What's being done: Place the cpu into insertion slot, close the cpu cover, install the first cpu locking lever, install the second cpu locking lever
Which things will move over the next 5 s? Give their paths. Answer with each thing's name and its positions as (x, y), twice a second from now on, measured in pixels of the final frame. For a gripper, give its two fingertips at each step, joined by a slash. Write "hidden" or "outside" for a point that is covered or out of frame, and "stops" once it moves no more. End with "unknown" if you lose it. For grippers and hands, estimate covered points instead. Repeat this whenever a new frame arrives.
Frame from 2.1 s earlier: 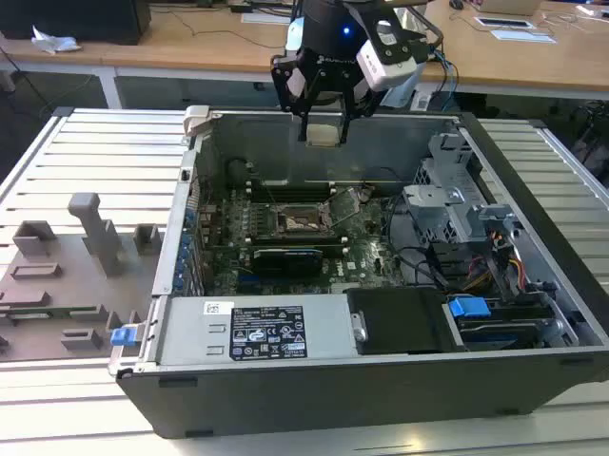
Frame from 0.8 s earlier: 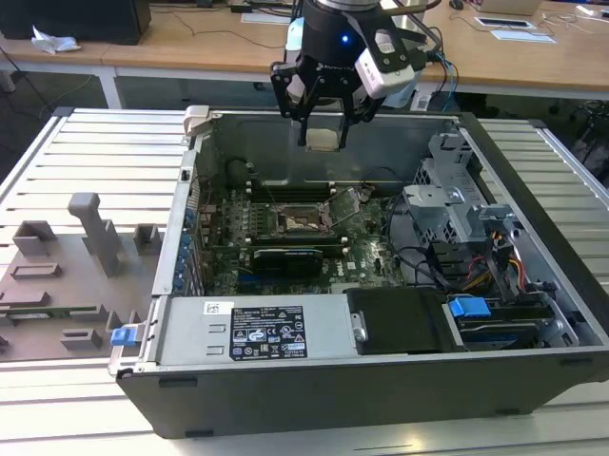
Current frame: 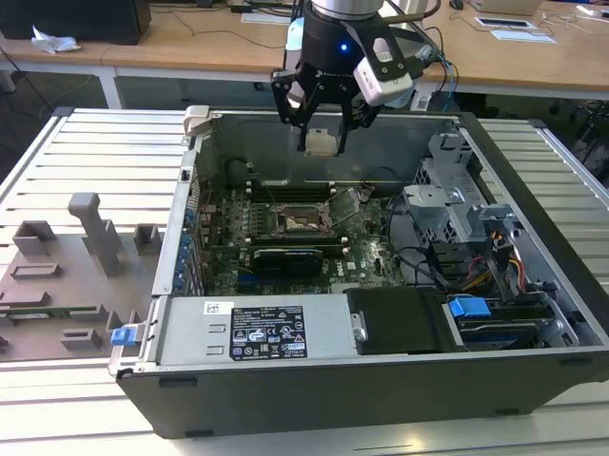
silver square CPU: (322, 145) (321, 148) (321, 149) (321, 150) (321, 152) (321, 153) (320, 154) (320, 156) stops
gripper: (337, 149)/(305, 148) (337, 152)/(304, 151) (337, 154)/(304, 152) (336, 155)/(304, 153) (336, 156)/(304, 155) (336, 157)/(304, 156) (336, 159)/(304, 157) (336, 160)/(304, 159) stops

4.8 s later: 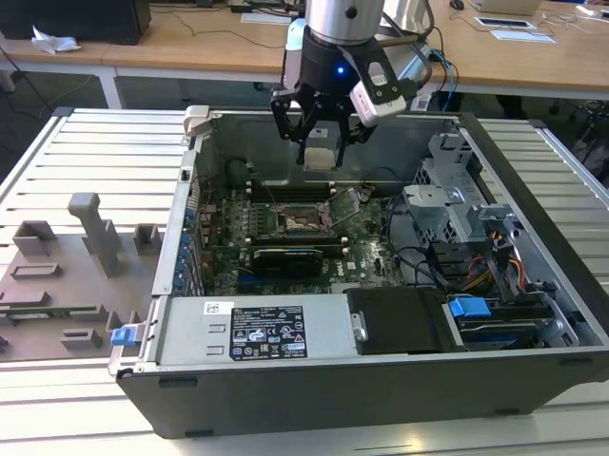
silver square CPU: (320, 159) (320, 160) (319, 161) (319, 162) (319, 163) (319, 164) (319, 165) (319, 166) (319, 167) (318, 171) (317, 176)
gripper: (335, 163)/(303, 162) (335, 164)/(303, 163) (335, 165)/(303, 164) (335, 166)/(303, 165) (334, 167)/(303, 166) (334, 168)/(303, 167) (334, 169)/(303, 168) (334, 170)/(303, 169) (334, 170)/(303, 169) (333, 175)/(303, 173) (333, 180)/(302, 179)

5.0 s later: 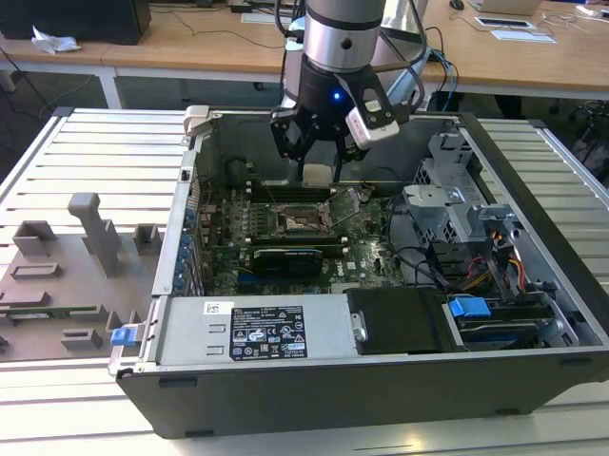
silver square CPU: (317, 176) (316, 181) (315, 185) (313, 187) (311, 189) stops
gripper: (333, 180)/(302, 179) (332, 184)/(302, 183) (331, 189)/(301, 188) (326, 193)/(297, 192) (322, 196)/(294, 195) stops

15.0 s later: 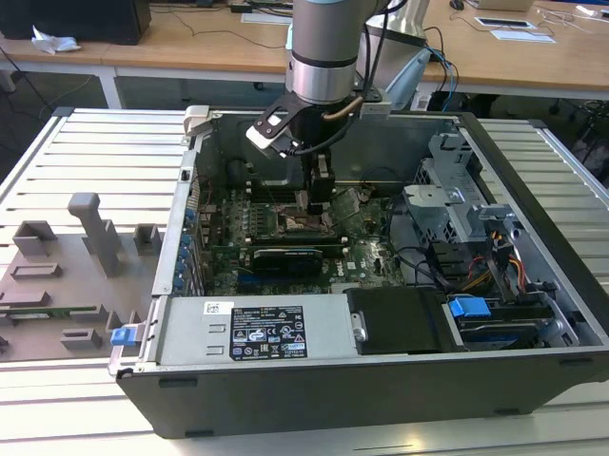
silver square CPU: (311, 200) (310, 202) (308, 203) (307, 205) (305, 209) (303, 213) (302, 217) stops
gripper: (314, 213)/(310, 194) (313, 213)/(309, 194) (311, 215)/(307, 196) (310, 217)/(306, 198) (307, 220)/(304, 202) (304, 223)/(302, 205) (302, 228)/(301, 210) (302, 230)/(300, 211) (302, 230)/(300, 211) (302, 231)/(300, 209) (303, 220)/(301, 198)

